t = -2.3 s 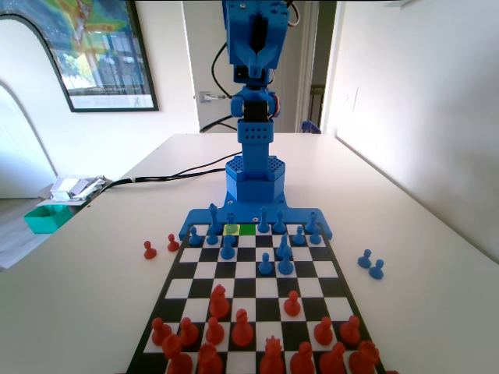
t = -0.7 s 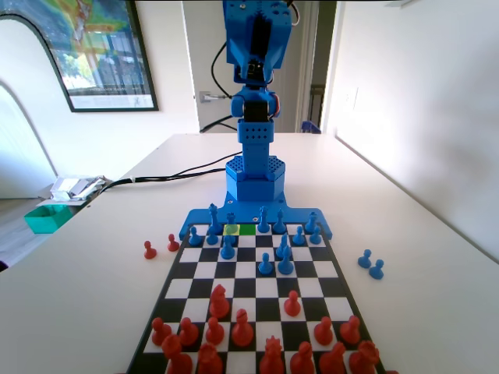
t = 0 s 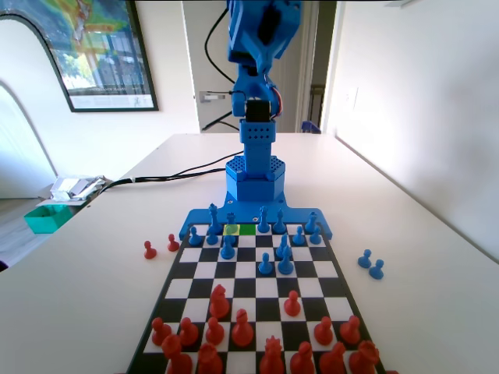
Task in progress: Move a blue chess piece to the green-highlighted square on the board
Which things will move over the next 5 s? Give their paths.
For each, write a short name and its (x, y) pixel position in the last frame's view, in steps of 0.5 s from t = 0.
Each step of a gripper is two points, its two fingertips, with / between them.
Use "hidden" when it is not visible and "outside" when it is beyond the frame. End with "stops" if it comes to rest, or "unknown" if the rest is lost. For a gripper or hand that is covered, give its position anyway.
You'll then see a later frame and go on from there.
gripper: (260, 96)/(260, 96) (254, 105)/(254, 105) (243, 127)/(243, 127) (242, 145)/(242, 145) (227, 176)/(227, 175) (233, 204)/(236, 201) (234, 217)/(237, 213) (233, 221)/(238, 216) (231, 226)/(236, 221) (228, 232)/(233, 227) (229, 233)/(233, 229)

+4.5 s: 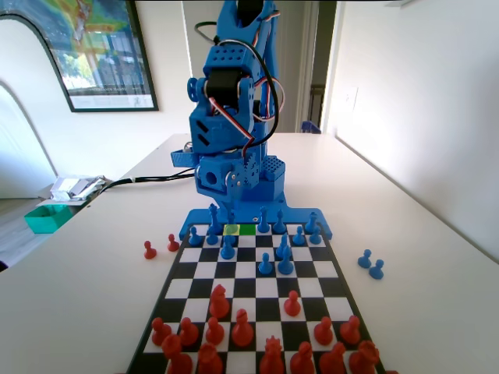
blue chess rook: (231, 224) (231, 224) (231, 224) (231, 224) (231, 224) (231, 224) (232, 223) (237, 222) (242, 221) (248, 221) (248, 223)
gripper: (228, 232)/(233, 227) (229, 233)/(233, 229) (234, 233)/(239, 228) (234, 232)/(238, 228) (231, 233)/(236, 229) (231, 236)/(235, 232) (228, 238)/(233, 234) (228, 239)/(231, 237) (237, 234)/(239, 232) (246, 236)/(248, 234) (246, 239)/(248, 237)

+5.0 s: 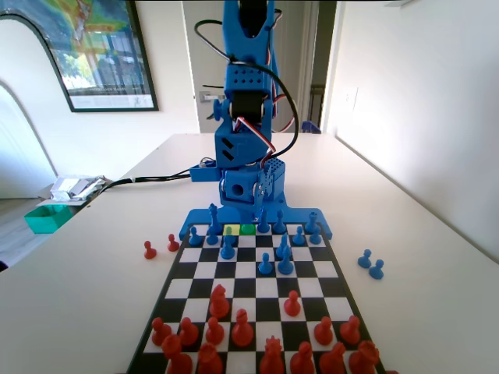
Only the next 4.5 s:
gripper: (246, 239)/(248, 237) (245, 241)/(249, 235) (245, 235)/(249, 229) (249, 213)/(249, 213) (257, 186)/(257, 186) (261, 143)/(261, 143) (254, 103)/(254, 103) (250, 97)/(250, 97) stops

